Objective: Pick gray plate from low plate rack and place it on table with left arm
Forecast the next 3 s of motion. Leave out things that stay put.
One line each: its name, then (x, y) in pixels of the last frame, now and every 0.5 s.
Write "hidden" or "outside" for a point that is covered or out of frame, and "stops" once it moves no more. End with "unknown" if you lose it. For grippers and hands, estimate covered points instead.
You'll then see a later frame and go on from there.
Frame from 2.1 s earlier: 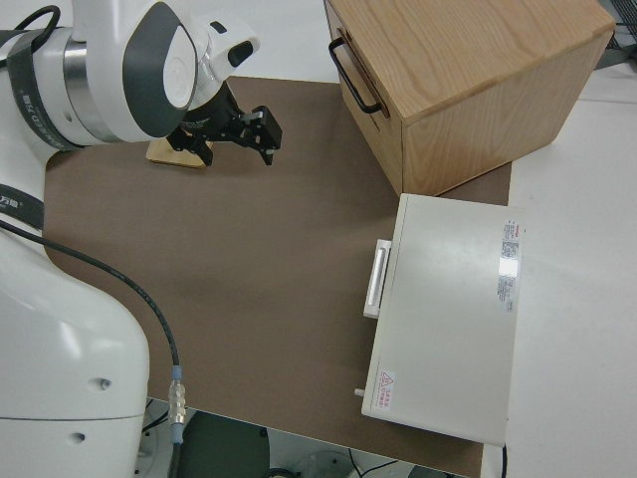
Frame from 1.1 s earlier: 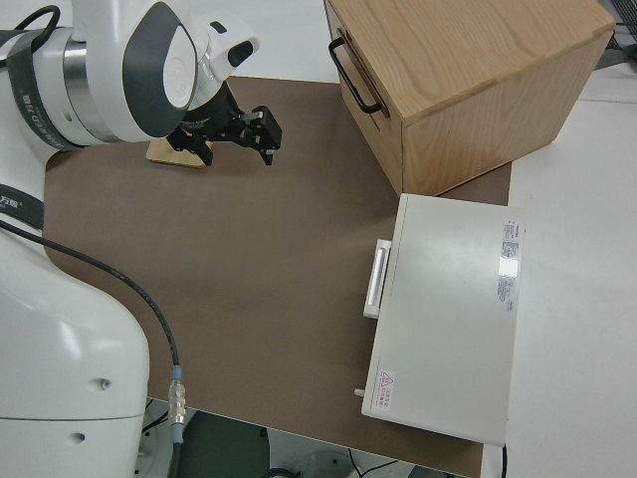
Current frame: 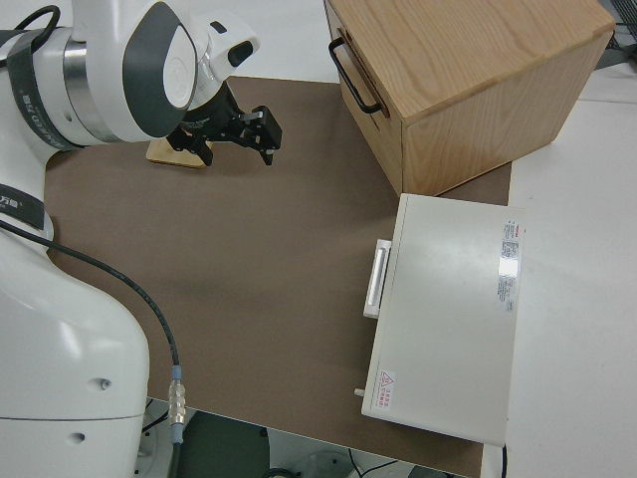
gray plate: (22, 235) (37, 239) (42, 241) stops

